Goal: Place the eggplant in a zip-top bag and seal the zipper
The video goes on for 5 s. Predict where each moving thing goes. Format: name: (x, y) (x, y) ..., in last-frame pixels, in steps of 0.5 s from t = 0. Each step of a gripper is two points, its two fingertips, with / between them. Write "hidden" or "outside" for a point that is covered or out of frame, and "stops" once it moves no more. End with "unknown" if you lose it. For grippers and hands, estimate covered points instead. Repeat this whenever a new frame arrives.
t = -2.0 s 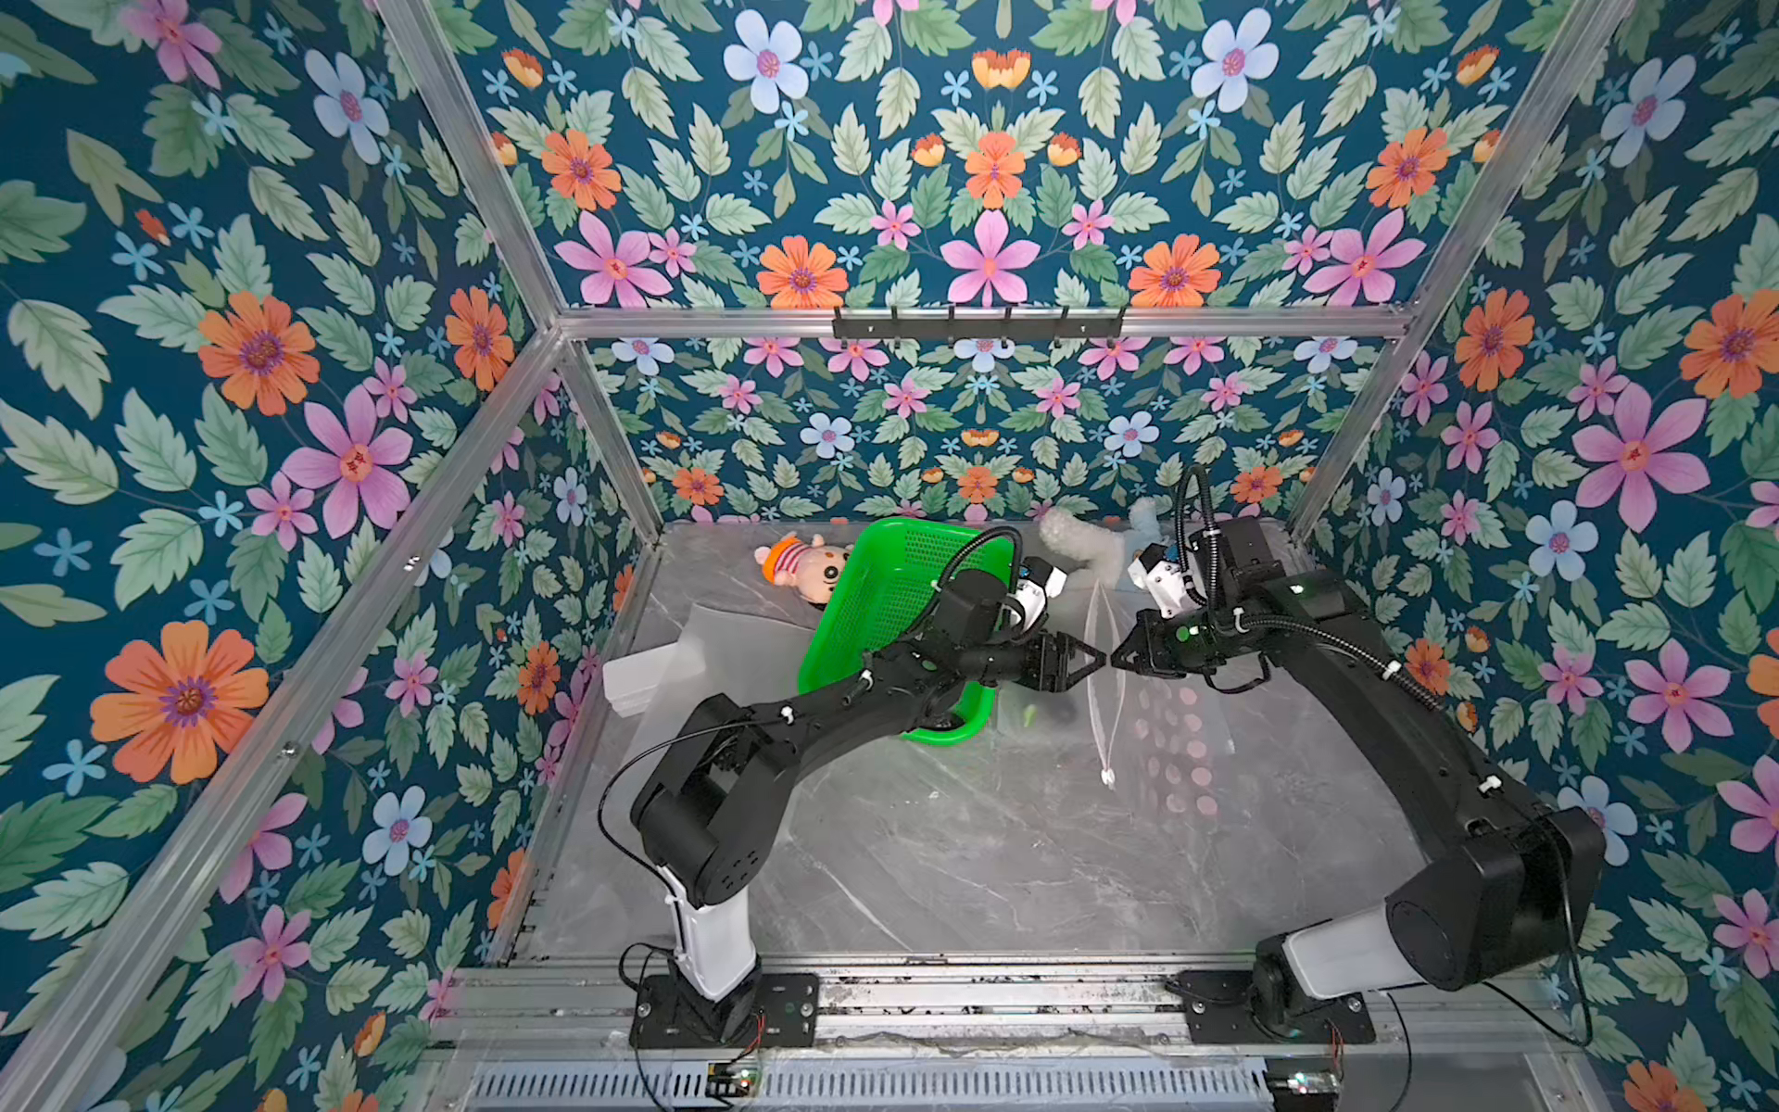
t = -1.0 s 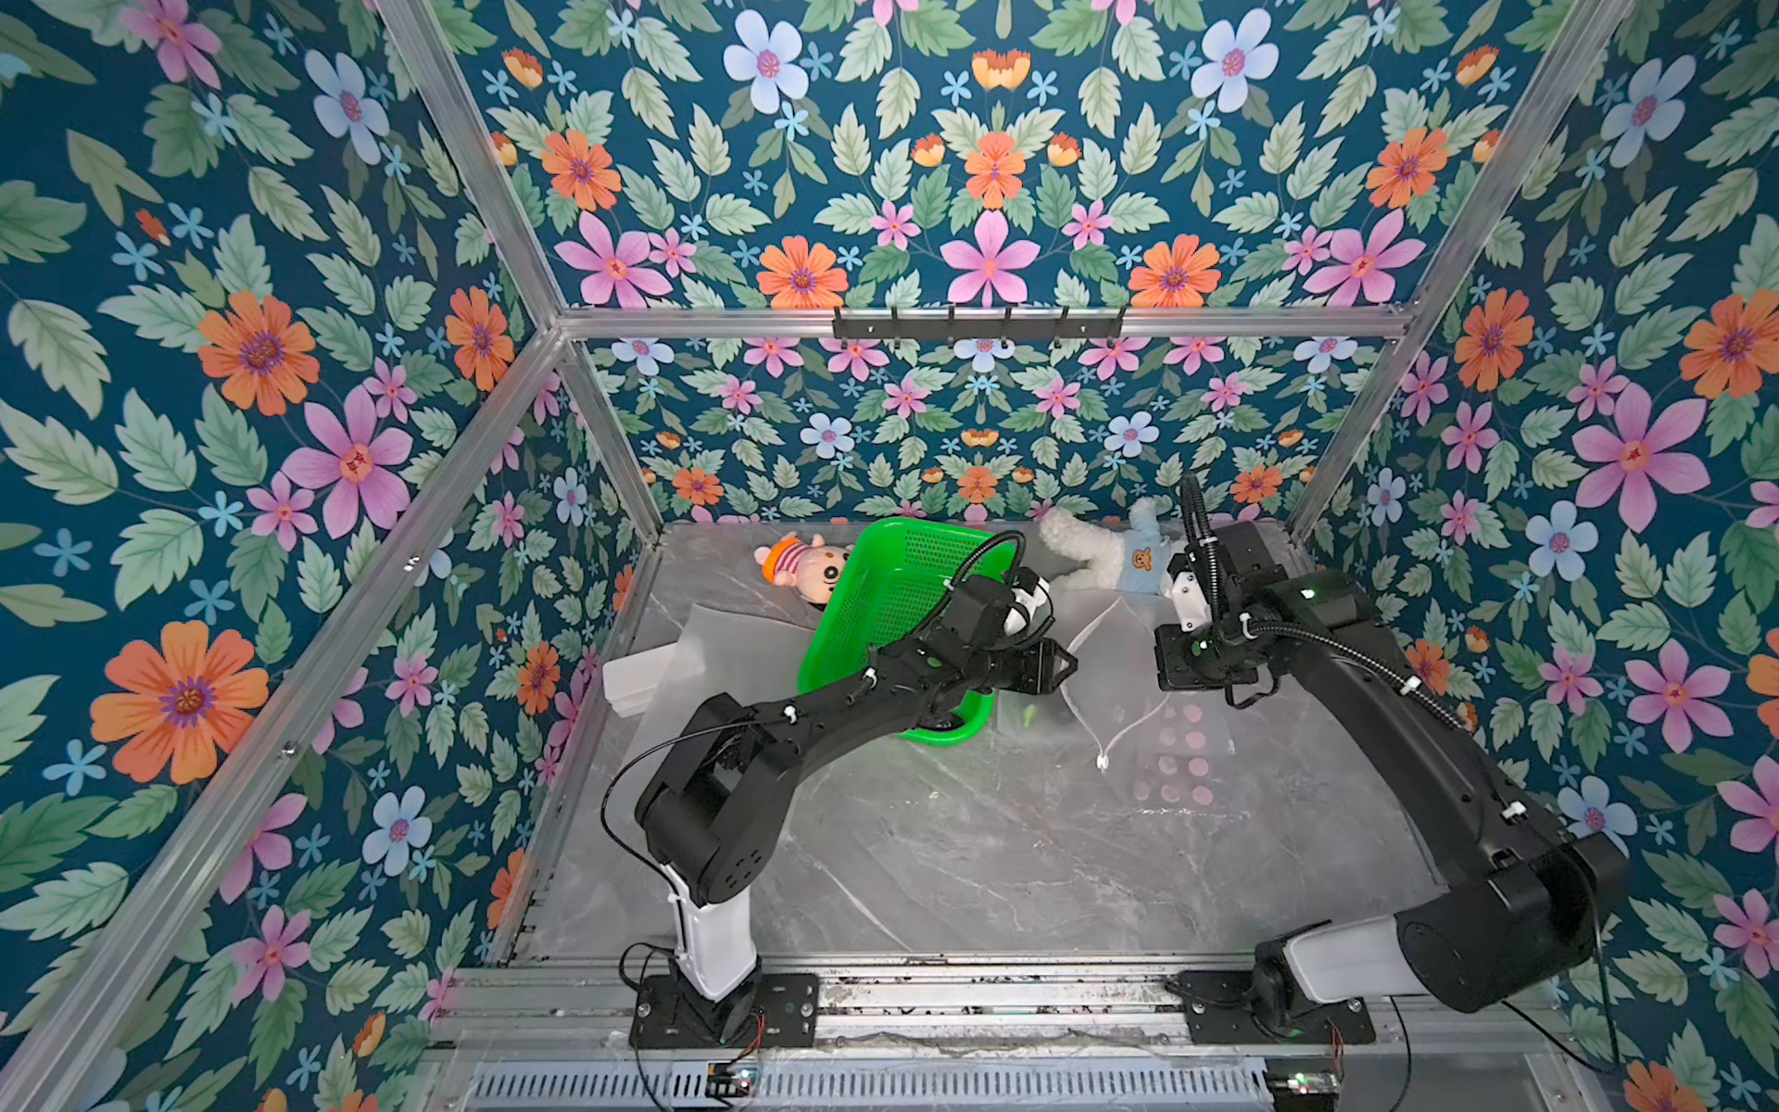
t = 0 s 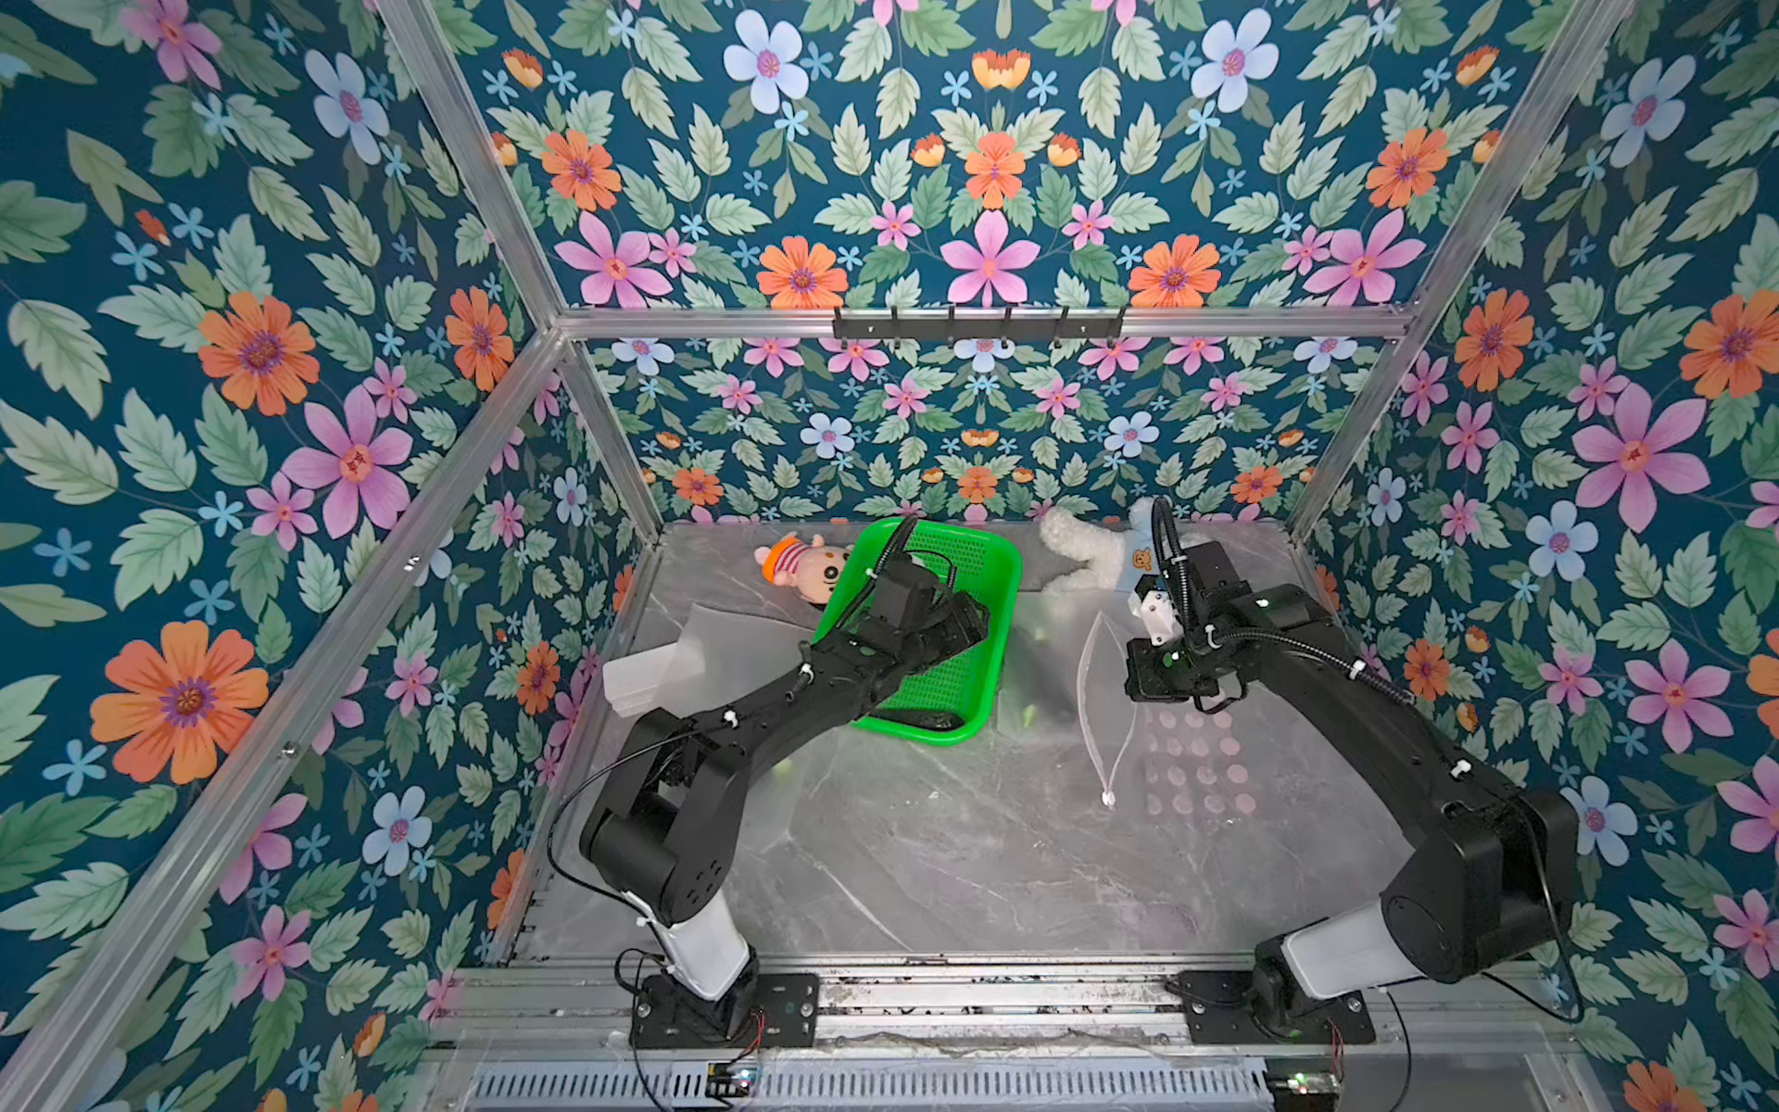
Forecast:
dotted zip-top bag: (1170, 714) (1173, 717) (1173, 717) (1173, 717) (1170, 717) (1161, 711) (1149, 701) (1140, 689) (1144, 676) (1156, 667) (1160, 668)
dark eggplant: hidden hidden hidden (928, 637) (939, 632) (957, 621) (1003, 636) (1047, 656) (1082, 664) (1119, 670) (1139, 687)
dark eggplant: (915, 717) (915, 717) (915, 717) (912, 717) (905, 714) (900, 711) (886, 706) stops
robot's left gripper: (948, 635)/(987, 614) (900, 663)/(935, 630) (887, 680)/(913, 642) (898, 651)/(921, 622) (911, 639)/(923, 628) (936, 610)/(952, 601) (990, 596)/(1008, 592) (1052, 627)/(1070, 628) (1067, 637)/(1087, 641) (1089, 654)/(1123, 672) (1083, 647)/(1124, 675)
robot's right gripper: (1128, 690)/(1129, 690) (1120, 696)/(1121, 696) (1119, 696)/(1120, 696) (1116, 695)/(1117, 695) (1113, 691)/(1114, 691) (1102, 684)/(1103, 685) (1095, 672)/(1096, 672) (1097, 649)/(1098, 649) (1111, 630)/(1111, 630) (1124, 614)/(1125, 615) (1122, 615)/(1123, 616)

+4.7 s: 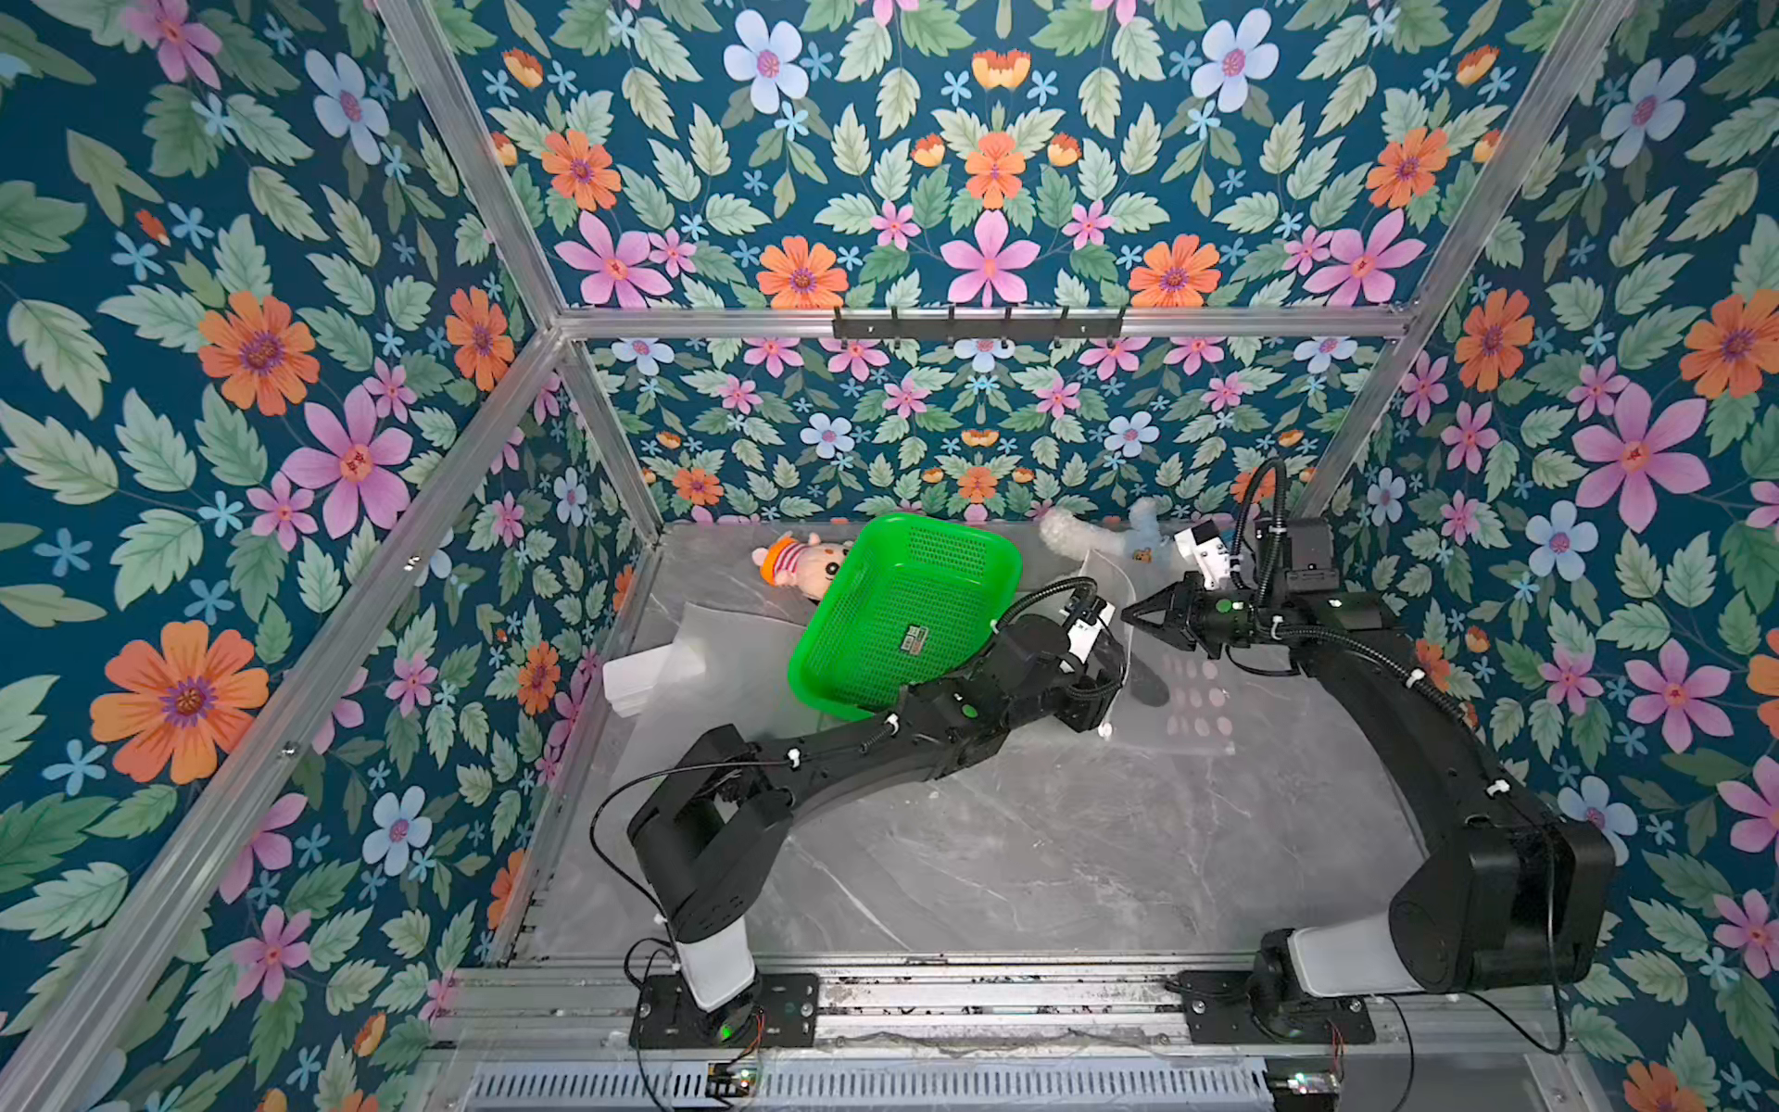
dark eggplant: (1134, 676) (1143, 695) (1151, 714) (1157, 728) (1160, 733) stops
robot's left gripper: (1088, 657)/(1124, 680) (1072, 638)/(1118, 666) (995, 618)/(1043, 631) (932, 614)/(974, 626) (909, 654)/(946, 674) (896, 687)/(930, 707) (895, 701)/(920, 716) (898, 693)/(910, 699) (898, 658)/(914, 664) (883, 695)/(911, 709) (879, 716)/(905, 733)

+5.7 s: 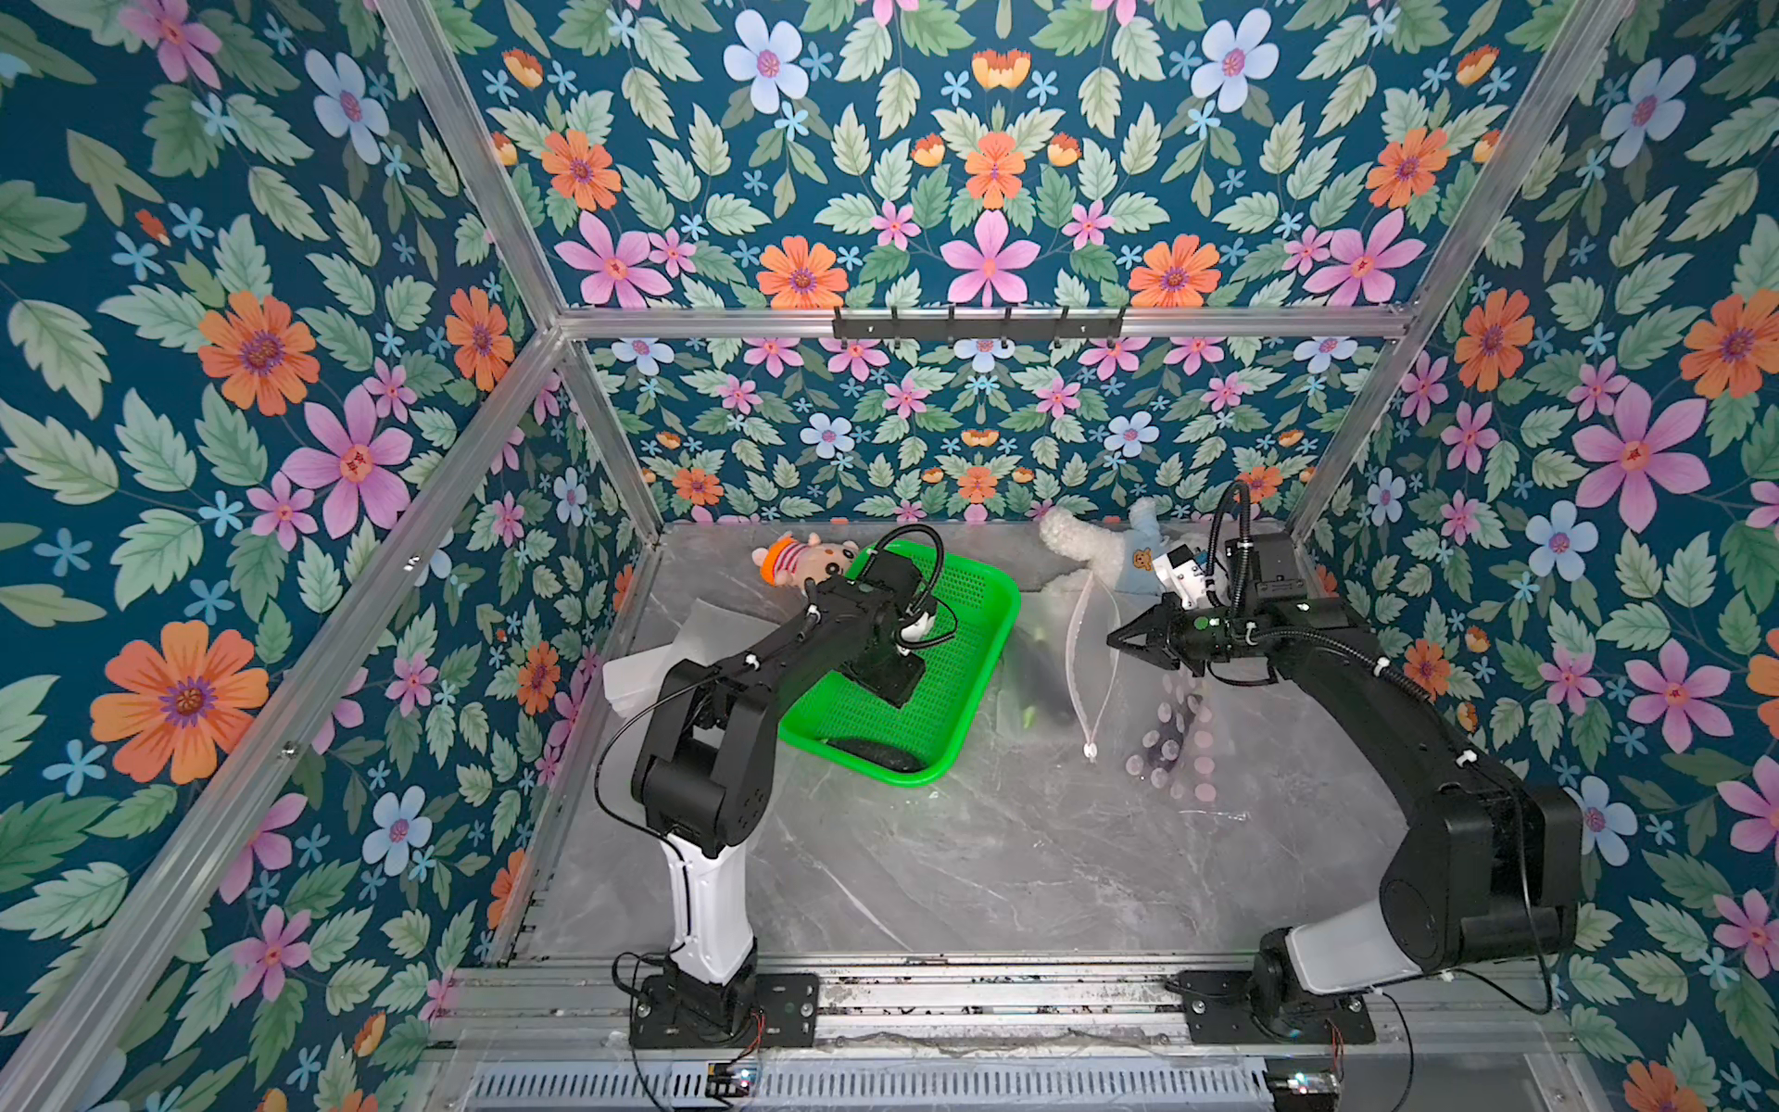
dark eggplant: (873, 753) (873, 753) (873, 753) (873, 755) (874, 757) (875, 759) (888, 744) (905, 696) (965, 610) (1045, 598) (1082, 624)
robot's left gripper: (882, 684)/(909, 700) (866, 692)/(905, 699) (871, 700)/(902, 673) (881, 715)/(907, 684) (865, 741)/(894, 712) (854, 776)/(882, 749) (874, 751)/(884, 742) (884, 698)/(897, 688) (944, 577)/(960, 568) (1041, 559)/(1058, 555) (1081, 587)/(1098, 586)

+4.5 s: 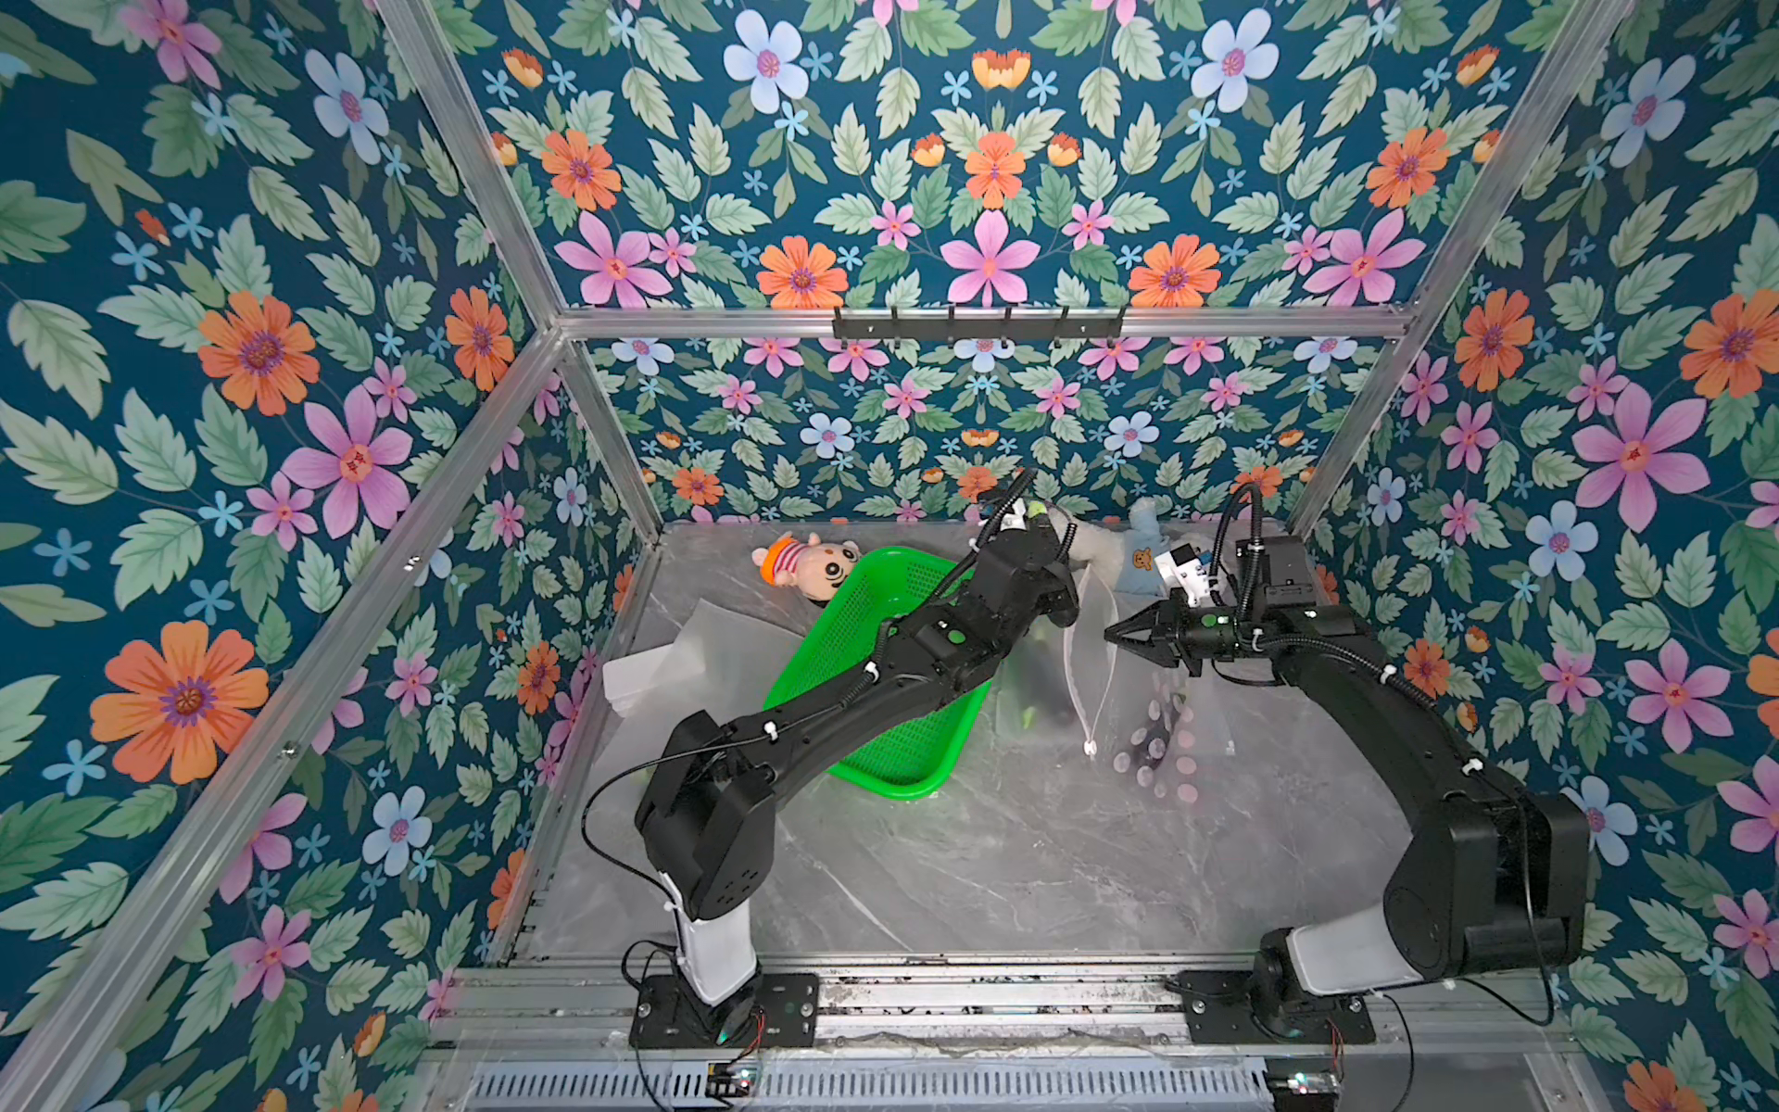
dotted zip-top bag: (1145, 681) (1142, 664) (1145, 653) (1148, 645) (1148, 641) (1148, 633) (1156, 626) stops
dark eggplant: (1154, 739) (1137, 734) (1140, 723) (1137, 714) (1139, 712) (1140, 700) stops
dark eggplant: (1051, 598) (1084, 625) (1104, 628) (1115, 631) (1133, 677) (1146, 692) stops
robot's left gripper: (1047, 559)/(1064, 555) (1082, 588)/(1099, 587) (1100, 597)/(1118, 599) (1103, 594)/(1137, 603) (1087, 584)/(1123, 591) (1039, 587)/(1072, 594) (1047, 607)/(1062, 615) (1076, 621)/(1092, 634) (1096, 612)/(1107, 621) (1095, 614)/(1103, 620) (1100, 602)/(1100, 602)
robot's right gripper: (1106, 634)/(1107, 634) (1112, 610)/(1113, 611) (1124, 594)/(1125, 594) (1138, 587)/(1138, 588) (1145, 583)/(1146, 584) (1157, 566)/(1157, 566) (1177, 552)/(1178, 552) (1184, 539)/(1184, 540) stops

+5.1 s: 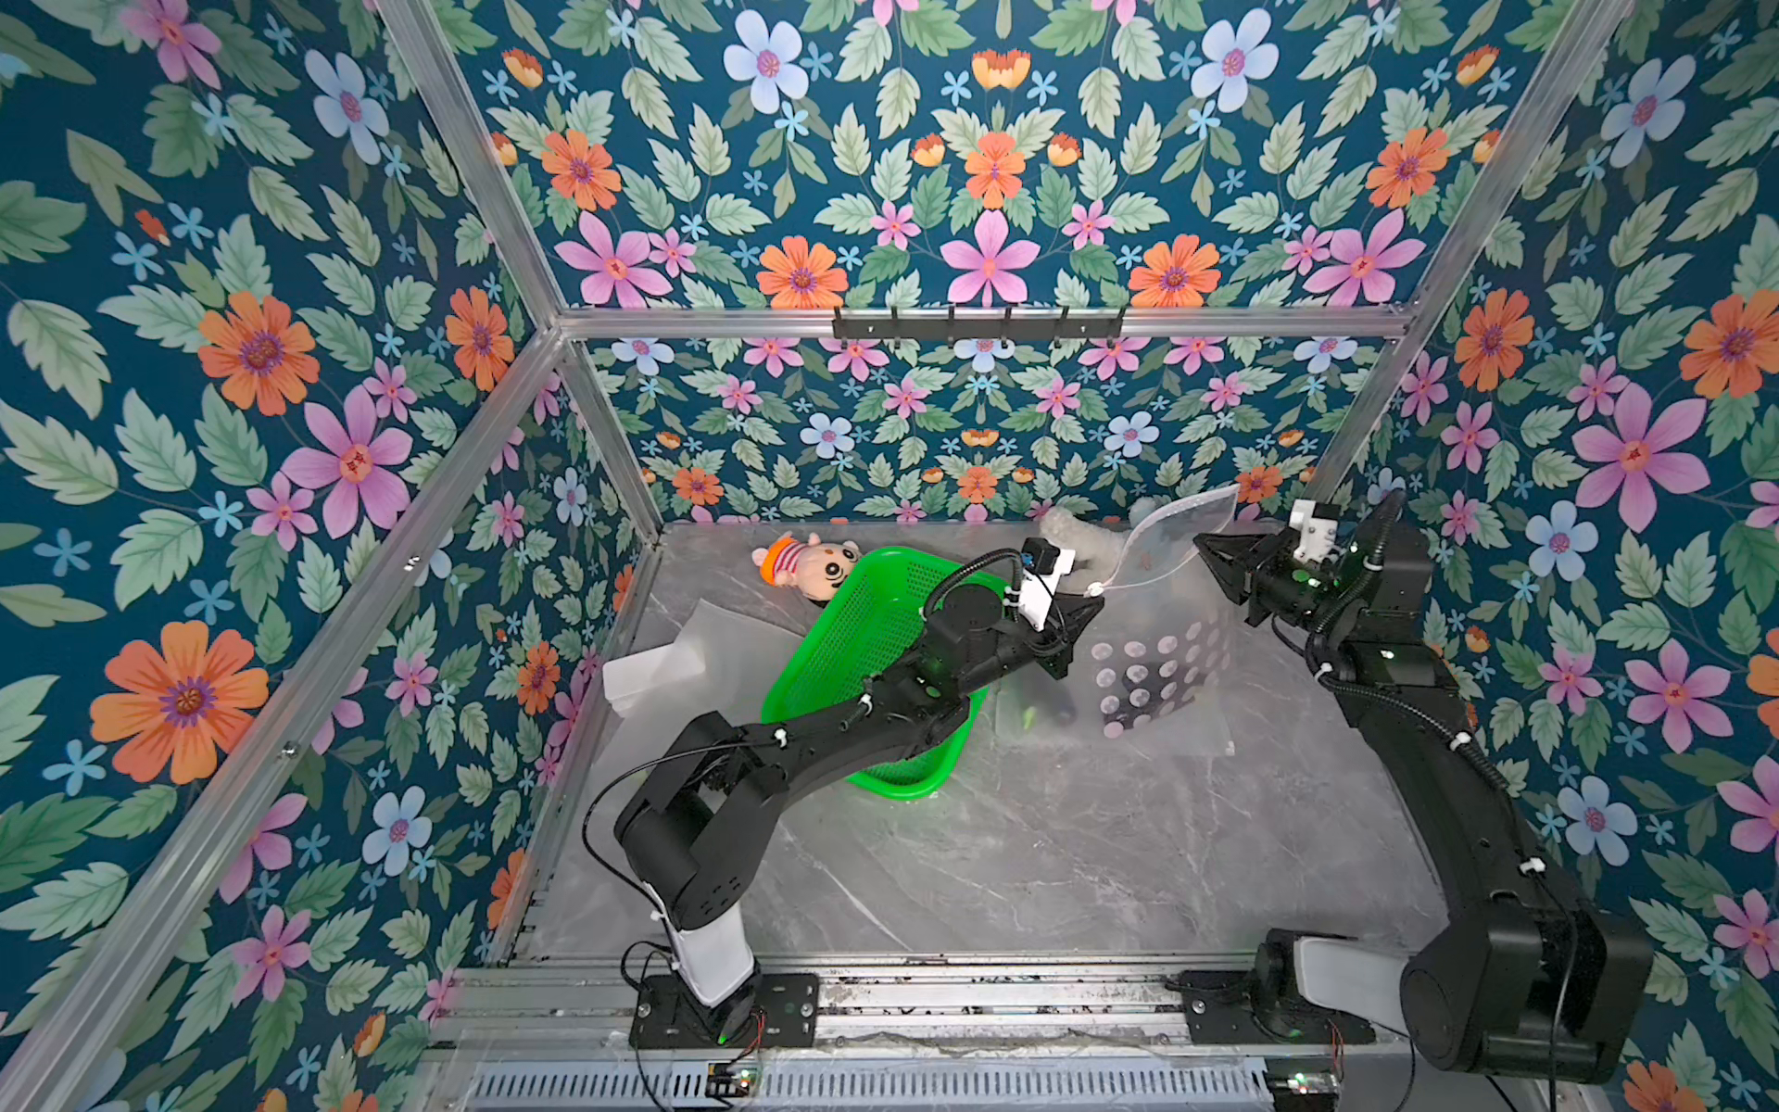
dotted zip-top bag: (1154, 617) (1129, 631) (1096, 650) (1076, 676) (1069, 688) (1066, 693) stops
dark eggplant: (1151, 689) (1126, 706) (1098, 722) (1072, 739) (1063, 744) stops
dark eggplant: (1156, 687) (1131, 706) (1106, 725) (1087, 746) (1082, 755) (1081, 760) stops
robot's left gripper: (1099, 599)/(1099, 599) (1088, 584)/(1088, 584) (1079, 596)/(1079, 596) (1060, 619)/(1060, 619) (1061, 627)/(1061, 627) stops
robot's right gripper: (1199, 535)/(1199, 539) (1230, 508)/(1244, 519) (1166, 548)/(1173, 536) (1099, 598)/(1103, 576) (1075, 619)/(1079, 595) (1057, 617)/(1059, 591) (1058, 617)/(1060, 590) (1060, 617)/(1060, 607) stops

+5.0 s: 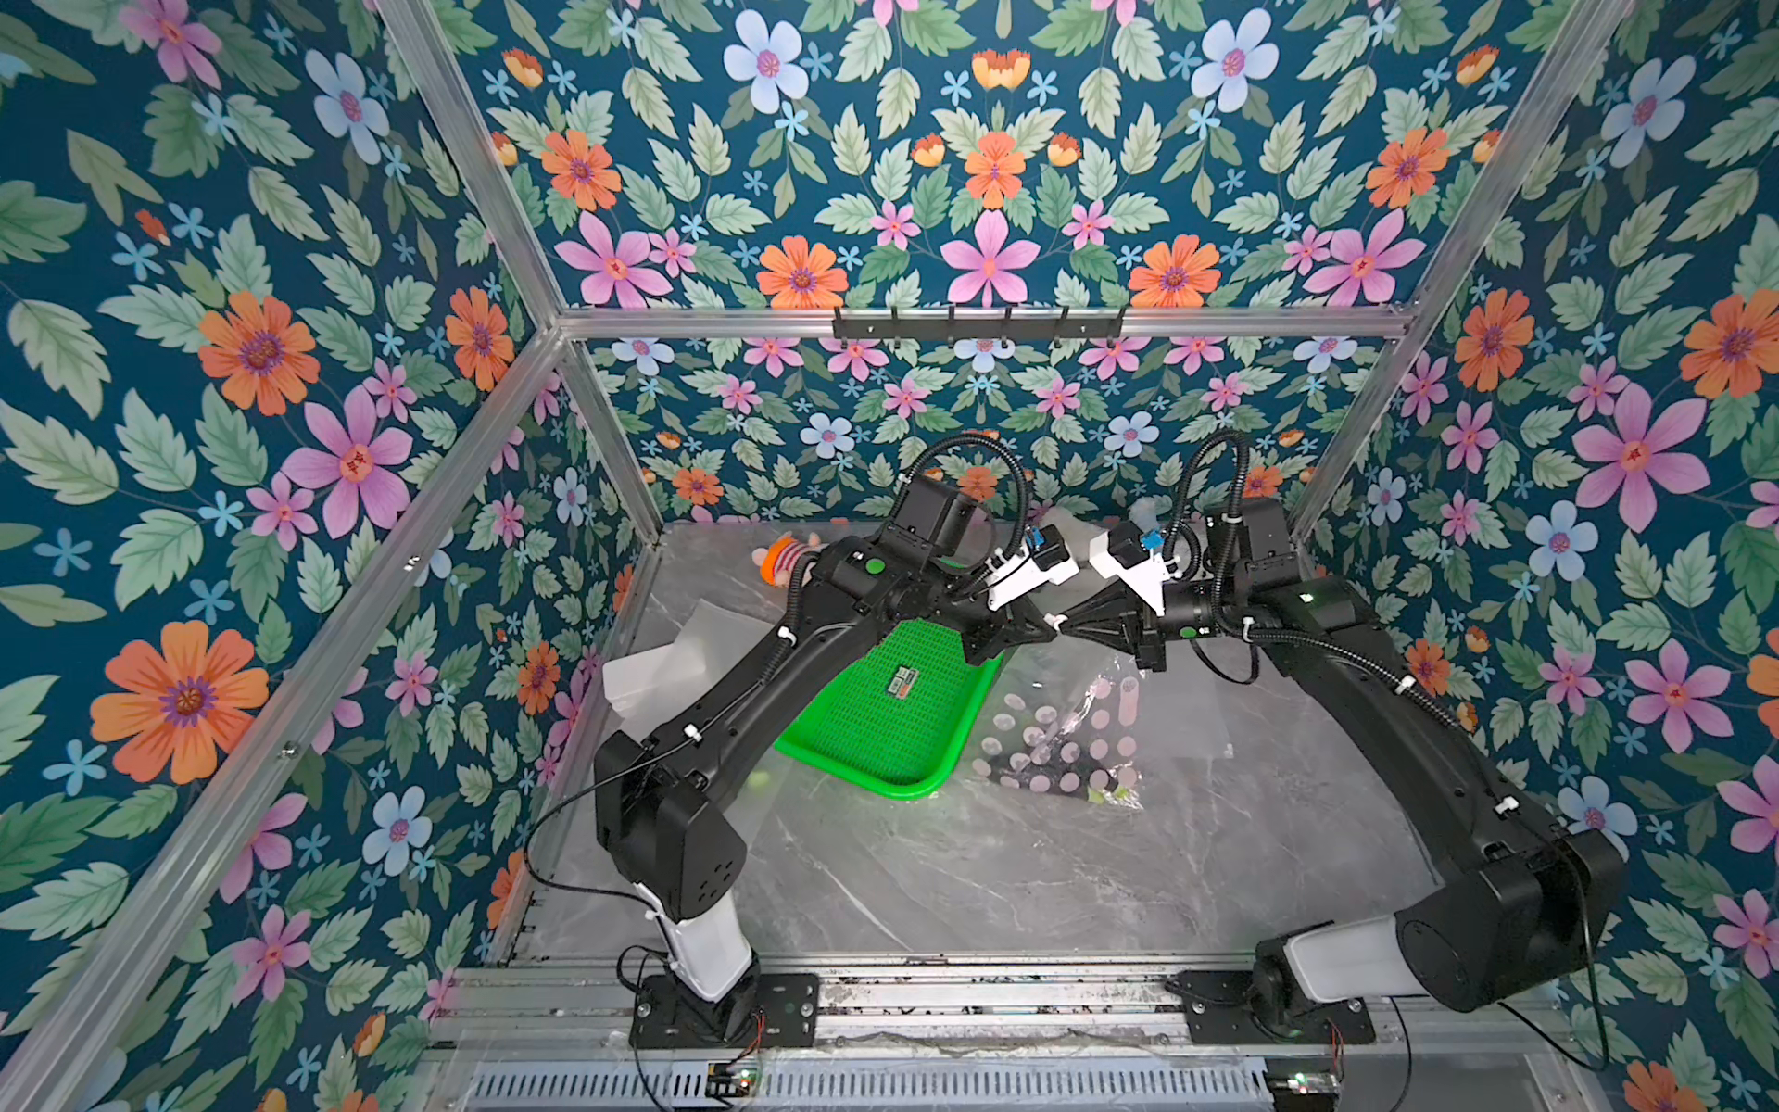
dotted zip-top bag: (1062, 706) (1058, 704) (1059, 690) (1069, 668) (1081, 676) (1094, 689) (1106, 703) (1112, 689) (1117, 689) (1130, 715) (1143, 740)
dark eggplant: (1054, 751) (1048, 754) (1046, 745) (1052, 727) (1065, 731) (1080, 738) (1095, 745) (1092, 737) (1101, 737) (1102, 748) (1103, 759)
dark eggplant: (1076, 770) (1069, 775) (1065, 765) (1069, 743) (1082, 748) (1098, 756) (1115, 764) (1112, 751) (1117, 759) (1109, 775) (1100, 792)
robot's left gripper: (1055, 636)/(1055, 636) (1030, 615)/(1030, 615) (1000, 574)/(1000, 574) (999, 555)/(999, 555) (1046, 587)/(1046, 587) (1084, 609)/(1084, 609) (1090, 619)/(1090, 619) (1072, 588)/(1084, 613) (994, 570)/(1019, 591) (935, 570)/(968, 585) (912, 574)/(946, 585)
robot's right gripper: (1063, 625)/(1063, 620) (1085, 627)/(1086, 623) (1130, 643)/(1133, 639) (1172, 661)/(1175, 657) (1174, 654)/(1200, 625) (1137, 657)/(1162, 618) (1122, 667)/(1138, 643) (1132, 632)/(1133, 631) (1146, 634)/(1147, 634) (1144, 624)/(1145, 624) (1224, 693)/(1225, 693)

